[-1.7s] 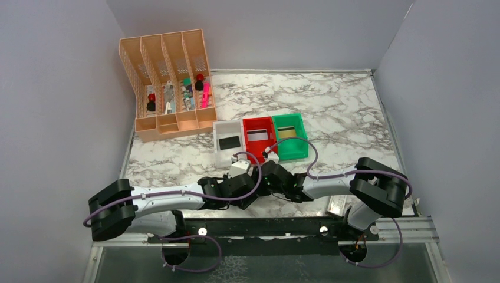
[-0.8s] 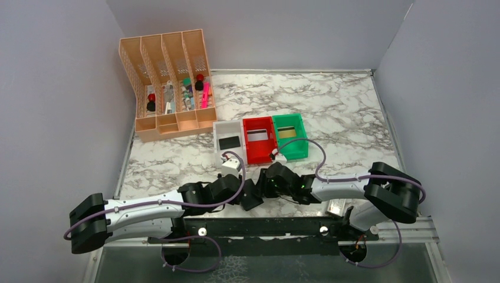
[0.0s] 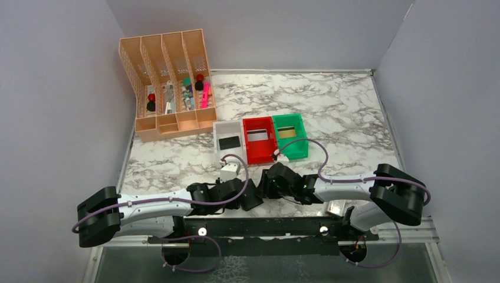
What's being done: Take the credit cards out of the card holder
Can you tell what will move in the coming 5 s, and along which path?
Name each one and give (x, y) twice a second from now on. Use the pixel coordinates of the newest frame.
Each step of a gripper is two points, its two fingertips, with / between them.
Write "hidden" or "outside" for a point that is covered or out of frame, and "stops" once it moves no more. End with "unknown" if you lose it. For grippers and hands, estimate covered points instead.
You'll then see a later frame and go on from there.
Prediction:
black card holder: (249, 195) (249, 197) (255, 196) (267, 205) (258, 195) stops
robot's left gripper: (233, 198)/(240, 200) (233, 199)/(233, 199) (251, 185)/(251, 185) (261, 189)/(261, 189) (239, 188)/(239, 188) (234, 195)/(234, 195) stops
robot's right gripper: (257, 192)/(265, 192) (257, 192)/(265, 192) (267, 192)/(286, 191) (286, 186)/(305, 189) (276, 195)/(288, 193) (265, 203)/(274, 201) (258, 203)/(268, 200) (260, 202)/(271, 199) (256, 202)/(266, 199) (242, 201)/(252, 198) (238, 201)/(248, 198)

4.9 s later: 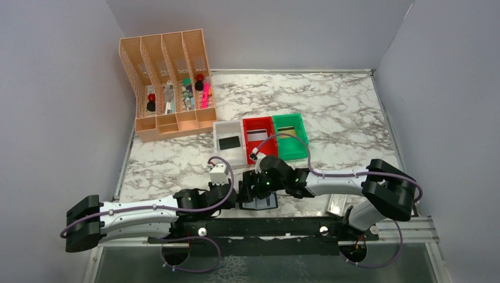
black card holder: (258, 196) (257, 197) (256, 197) (256, 197) (256, 197) (256, 196) (255, 197) (254, 197) (250, 197) stops
grey credit card with black stripe: hidden hidden hidden hidden (265, 195) (265, 195) (264, 195) (262, 195) (257, 195) (254, 195) (252, 195)
robot's left gripper: (235, 196)/(237, 196) (232, 195)/(237, 195) (237, 186)/(243, 187) (249, 188)/(252, 189) (243, 197)/(245, 197) (246, 197)/(249, 197) (249, 200)/(252, 200) (249, 199)/(252, 200) (248, 199)/(252, 200) (245, 200)/(250, 200) (247, 199)/(248, 199)
robot's right gripper: (237, 201)/(248, 196) (238, 202)/(247, 199) (244, 204)/(251, 202) (250, 203)/(253, 202) (257, 197)/(263, 196) (265, 194)/(272, 194) (266, 193)/(273, 192) (263, 195)/(269, 194) (259, 196)/(264, 195) (255, 195)/(260, 195) (255, 194)/(260, 194)

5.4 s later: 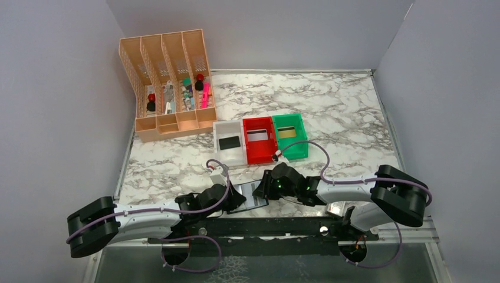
robot's right gripper: (254, 194)/(259, 194) (255, 194)/(259, 194) (257, 194)/(263, 194) (249, 199)/(255, 197) (244, 198)/(250, 196) (243, 197)/(249, 196) (243, 197)/(249, 197) (244, 197)/(250, 196) stops

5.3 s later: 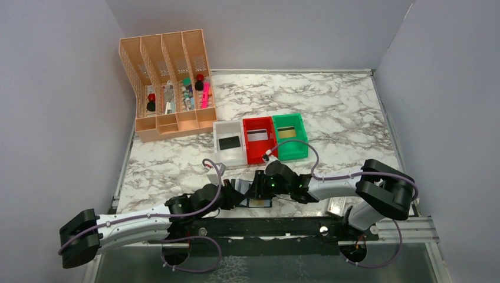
grey credit card with black stripe: (245, 192) (244, 191) (244, 189) (245, 186) (250, 180) (254, 178) (256, 177) (259, 172) (264, 157) (266, 139) hidden
robot's left gripper: (243, 196)/(245, 196) (246, 198)/(246, 198) (242, 193)/(242, 193) (244, 190)/(244, 190) (248, 182)/(248, 182) (252, 183)/(252, 183) (254, 184)/(254, 184) (254, 182)/(254, 183) (243, 177)/(255, 178) (223, 176)/(241, 175) (218, 176)/(236, 176)
robot's right gripper: (246, 195)/(252, 195) (250, 193)/(255, 193) (259, 187)/(272, 187) (269, 182)/(286, 182) (269, 178)/(279, 177) (264, 184)/(267, 181) (260, 180)/(261, 180) (260, 177)/(260, 177) (272, 156)/(272, 156) (268, 138)/(268, 138) (264, 131)/(264, 131)

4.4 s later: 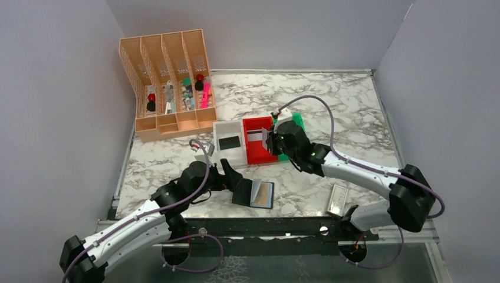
robot's left gripper: (225, 176)/(241, 176) (218, 176)/(236, 176) (218, 177)/(235, 177) (218, 178)/(236, 178) (218, 179)/(236, 178) (220, 179)/(237, 178) (223, 180)/(238, 179) (223, 182)/(239, 180) (225, 182)/(239, 182) (236, 187)/(242, 188) (240, 188)/(245, 188)
robot's right gripper: (269, 140)/(269, 140) (264, 131)/(264, 131) (264, 129)/(264, 129) (259, 137)/(266, 131) (254, 134)/(268, 125) (267, 177)/(278, 172) (267, 201)/(269, 200) (254, 193)/(256, 192) (237, 195)/(239, 194) (242, 193)/(244, 192) (251, 193)/(251, 193)

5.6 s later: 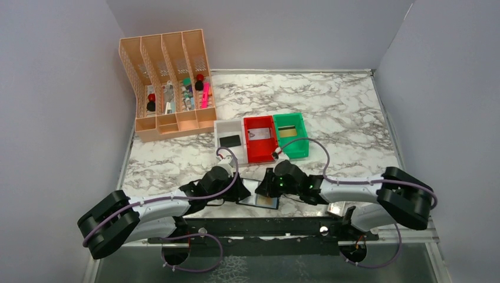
robot's right gripper: (256, 190)/(258, 190) (268, 187)/(275, 187) (269, 192)/(276, 191) (268, 191)/(275, 191) (265, 193)/(271, 192) (262, 191)/(269, 190) stops

